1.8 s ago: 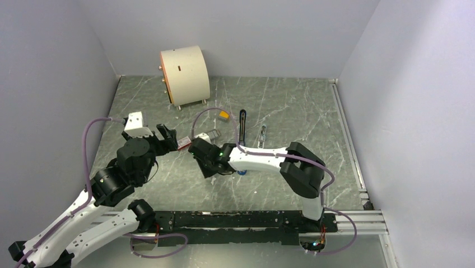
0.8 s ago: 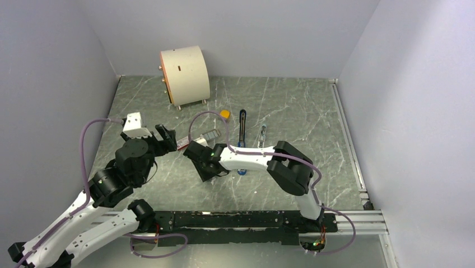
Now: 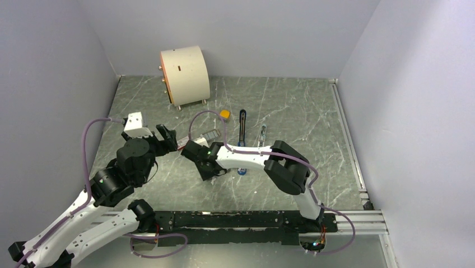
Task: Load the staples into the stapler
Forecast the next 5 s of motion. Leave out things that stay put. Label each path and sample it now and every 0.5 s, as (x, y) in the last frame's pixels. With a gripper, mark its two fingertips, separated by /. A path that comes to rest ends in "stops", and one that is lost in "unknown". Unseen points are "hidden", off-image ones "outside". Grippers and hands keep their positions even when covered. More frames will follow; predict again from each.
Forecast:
robot's left gripper: (153, 134)/(174, 130) (153, 134)/(174, 130) (153, 134)/(174, 130) (154, 134)/(175, 130) (155, 134)/(176, 131) (165, 132)/(184, 132) (177, 133)/(196, 136) stops
robot's right gripper: (206, 178)/(210, 176) (207, 177)/(210, 176) (205, 168)/(207, 167) (227, 137)/(229, 137) (260, 134)/(262, 135) (262, 135)/(264, 135) stops

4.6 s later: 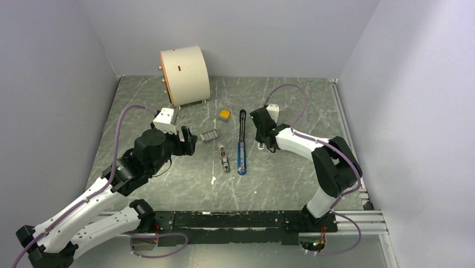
robot's left gripper: (178, 133)/(196, 136) (178, 133)/(196, 136) (178, 133)/(196, 136) (178, 133)/(196, 136) (178, 133)/(196, 136) (178, 133)/(197, 136) (186, 139)/(206, 142) (200, 161)/(207, 161) (213, 170)/(217, 169) (220, 172)/(222, 171) (221, 170)/(222, 169)
robot's right gripper: (262, 136)/(264, 136) (262, 138)/(264, 138) (261, 138)/(264, 138) (262, 139)/(264, 139) (261, 139)/(264, 139) (255, 128)/(266, 129) (236, 117)/(252, 116) (222, 121)/(236, 118) (217, 141)/(228, 137) (221, 150)/(229, 146) (220, 148)/(228, 144)

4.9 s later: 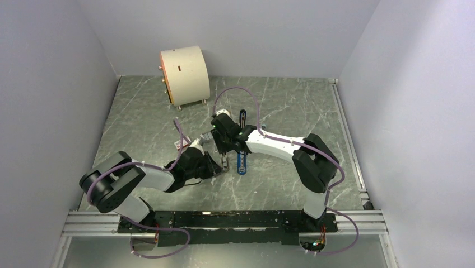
robot's right gripper: (220, 148)/(228, 144) (222, 147)/(227, 145) (222, 148)/(227, 146) (224, 150)/(230, 148) (225, 151)/(230, 149) (226, 155)/(231, 153) (226, 158)/(231, 156) (226, 164)/(234, 161) (228, 160)/(232, 159) (226, 159)/(228, 159) (223, 159)/(235, 156)

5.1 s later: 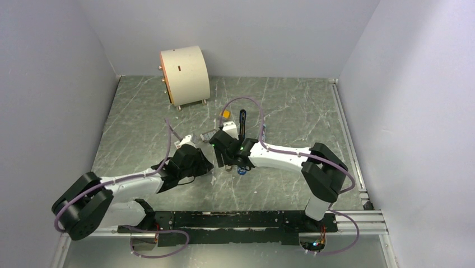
small beige stapler: (227, 160) hidden hidden hidden (199, 158) (199, 158) (199, 158) (199, 158) (199, 158) (199, 158) hidden
robot's left gripper: (209, 166)/(212, 165) (192, 153)/(197, 151) (178, 146)/(186, 143) (159, 142)/(171, 137) (164, 144)/(180, 138) (192, 145)/(207, 144) (210, 153)/(219, 153) (223, 156)/(229, 156) (231, 168)/(235, 168) (236, 169)/(238, 169) (237, 169)/(238, 168)
robot's right gripper: (222, 160)/(237, 156) (225, 166)/(233, 164) (214, 164)/(219, 163) (195, 165)/(208, 159) (214, 127)/(231, 124) (236, 110)/(252, 109) (239, 113)/(248, 112) (242, 114)/(247, 114) (240, 116)/(245, 116) (235, 118)/(241, 118) (232, 124)/(238, 123)

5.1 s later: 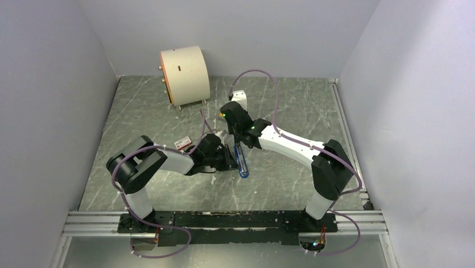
blue and black stapler: (240, 153) (242, 156) (244, 159) (245, 160) (245, 158) (244, 153) hidden hidden hidden (236, 149) (226, 141)
robot's left gripper: (237, 168)/(239, 168) (238, 167)/(240, 166) (239, 166)/(240, 165) (240, 165)/(241, 165) (240, 162)/(241, 162) (241, 160)/(242, 160) (235, 162)/(236, 162) (221, 164)/(224, 163) (214, 151)/(220, 151) (204, 145)/(211, 144) (201, 145)/(209, 144)
robot's right gripper: (232, 125)/(238, 124) (236, 130)/(242, 129) (238, 136)/(244, 135) (240, 140)/(245, 139) (242, 148)/(248, 147) (245, 163)/(251, 162) (242, 163)/(248, 162) (235, 159)/(249, 157) (237, 162)/(250, 160) (234, 157)/(241, 155) (221, 142)/(234, 141)

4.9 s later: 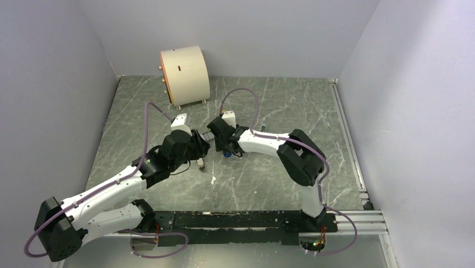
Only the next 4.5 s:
small light blue and white stapler: (262, 137) (262, 137) (262, 137) (262, 137) (262, 140) (264, 145) (264, 151) (263, 153) stops
robot's left gripper: (202, 145)/(209, 144) (203, 145)/(211, 145) (211, 148)/(223, 149) (216, 152)/(228, 154) (222, 153)/(233, 154) (236, 155)/(245, 155) (256, 159)/(258, 159) (257, 163)/(259, 163) stops
robot's right gripper: (221, 146)/(233, 144) (245, 113)/(260, 114) (257, 121)/(267, 122) (259, 124)/(268, 124) (262, 126)/(266, 126) (264, 133)/(268, 134) (265, 138)/(269, 139) (264, 141)/(268, 141) (262, 142)/(267, 142) (261, 145)/(265, 145)

